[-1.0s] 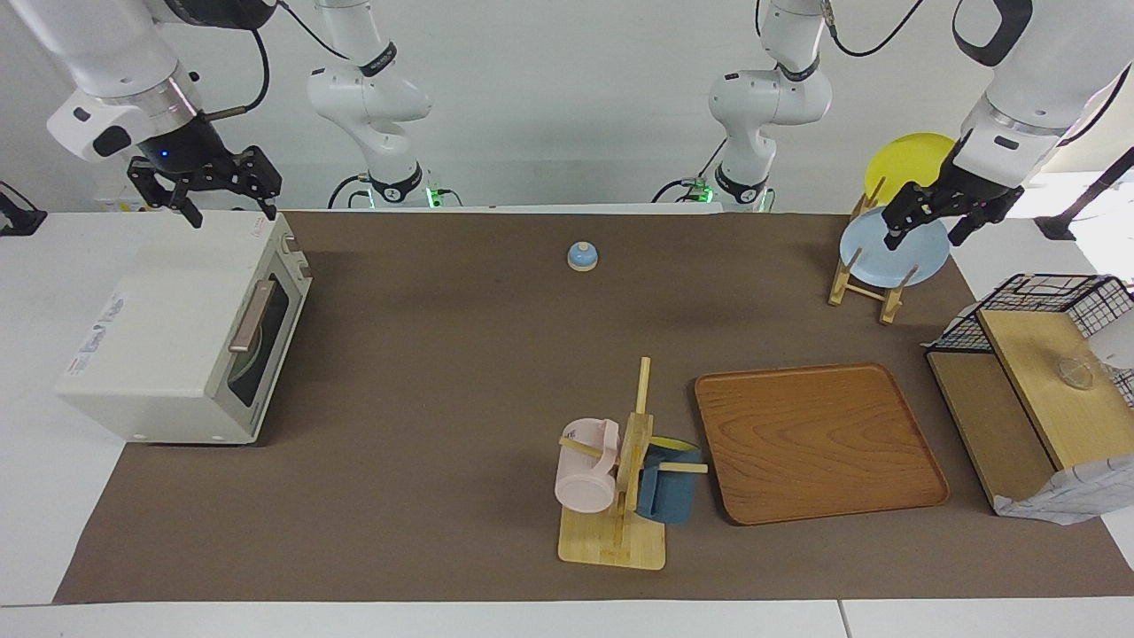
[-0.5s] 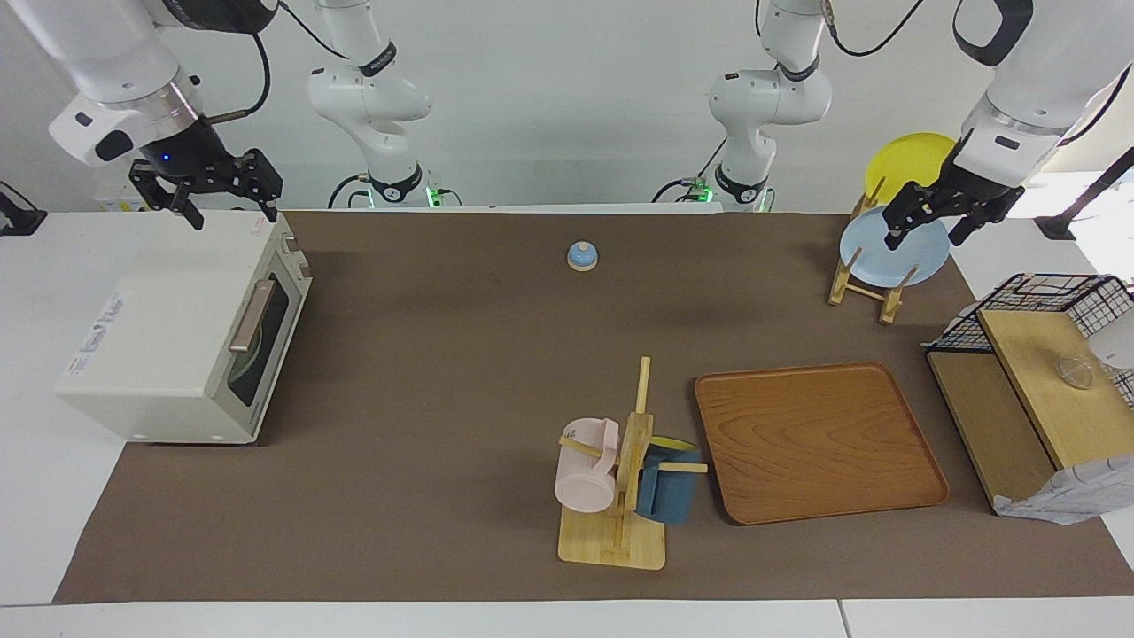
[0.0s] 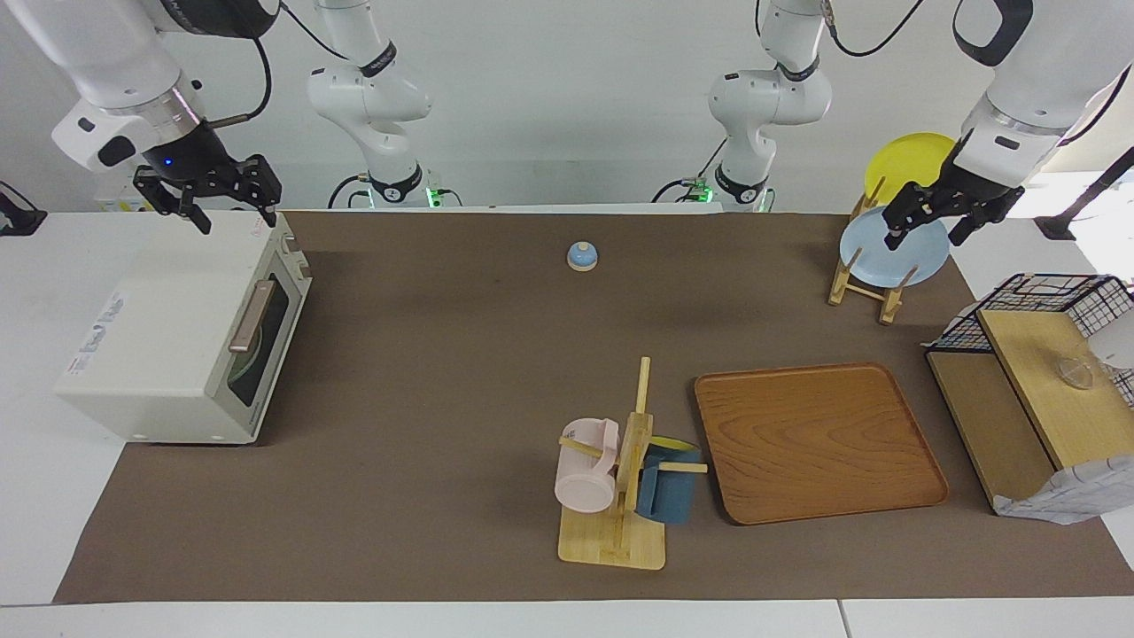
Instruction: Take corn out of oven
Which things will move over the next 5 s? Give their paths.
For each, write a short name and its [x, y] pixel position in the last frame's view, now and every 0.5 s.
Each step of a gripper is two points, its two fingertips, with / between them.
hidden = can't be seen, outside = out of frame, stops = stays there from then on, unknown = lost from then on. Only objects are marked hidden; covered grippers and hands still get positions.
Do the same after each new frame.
oven door with glass window: [264, 335] [264, 335] [264, 335] [278, 334] [310, 352] [320, 365] stops
light green plate: hidden hidden hidden [232, 351] [243, 351] [254, 352] [261, 353] [263, 355] [262, 360] [383, 334] [578, 339]
yellow corn cob: hidden hidden hidden [230, 346] [254, 343] [269, 346] [273, 349] [267, 353] [256, 361] [344, 335] [549, 339]
robot's right gripper: [207, 229]/[271, 223] [234, 284]/[244, 284] [247, 313]/[247, 312] [285, 328]/[286, 328] [355, 376]/[356, 376] [374, 387]/[382, 387] [322, 349]/[351, 353] [300, 353]/[326, 356] [309, 359]/[313, 359] [432, 330]/[434, 330] [619, 340]/[621, 341]

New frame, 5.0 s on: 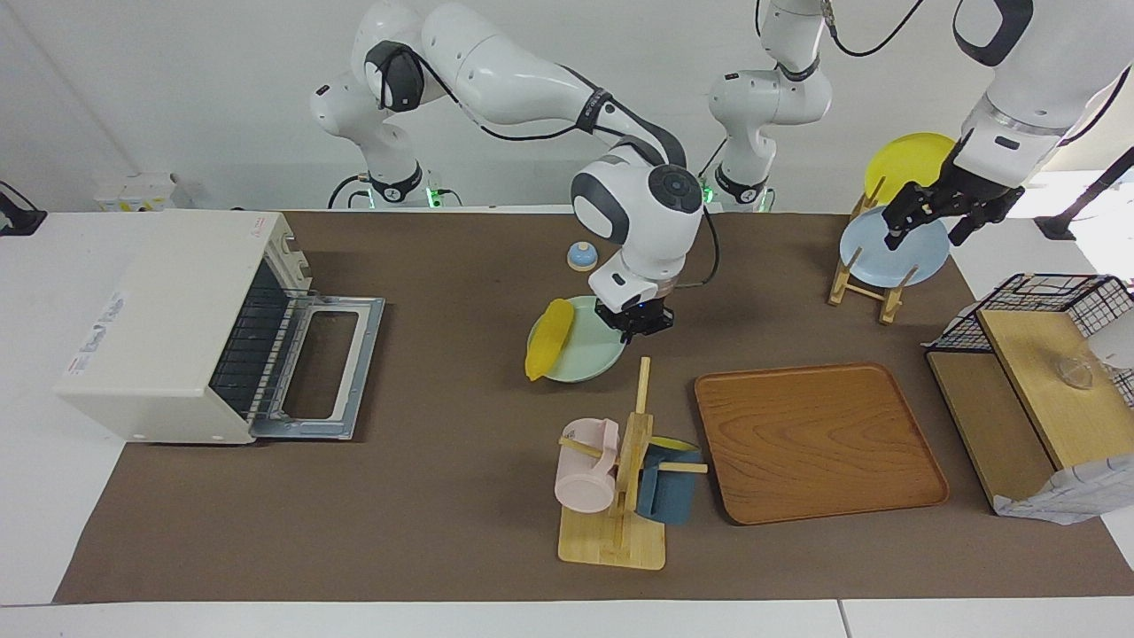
oven door with glass window: [321, 367] [321, 367] [321, 367] [321, 367] [321, 367] [320, 365] [308, 354] [273, 334] [264, 335] stops
light green plate: [578, 339] [595, 360] stops
yellow corn cob: [549, 339] [575, 355] [596, 359] [606, 362] [603, 363] [608, 364] [674, 370] [804, 396] [813, 427] stops
robot's left gripper: [895, 245]/[955, 240] [893, 243]/[952, 238] [849, 265]/[901, 258] [638, 323]/[686, 323] [587, 367]/[635, 368] [587, 372]/[617, 370] [655, 372]/[679, 366] [807, 409]/[832, 406] [796, 428]/[841, 425] [864, 317]/[918, 309] unknown
robot's right gripper: [619, 340]/[621, 341] [643, 362]/[658, 365] [572, 351]/[586, 354] [399, 369]/[399, 369] [381, 377]/[382, 377] [370, 378]/[370, 378] [351, 362]/[352, 363] [258, 327]/[264, 327] [243, 295]/[296, 293] [215, 234]/[283, 233] unknown

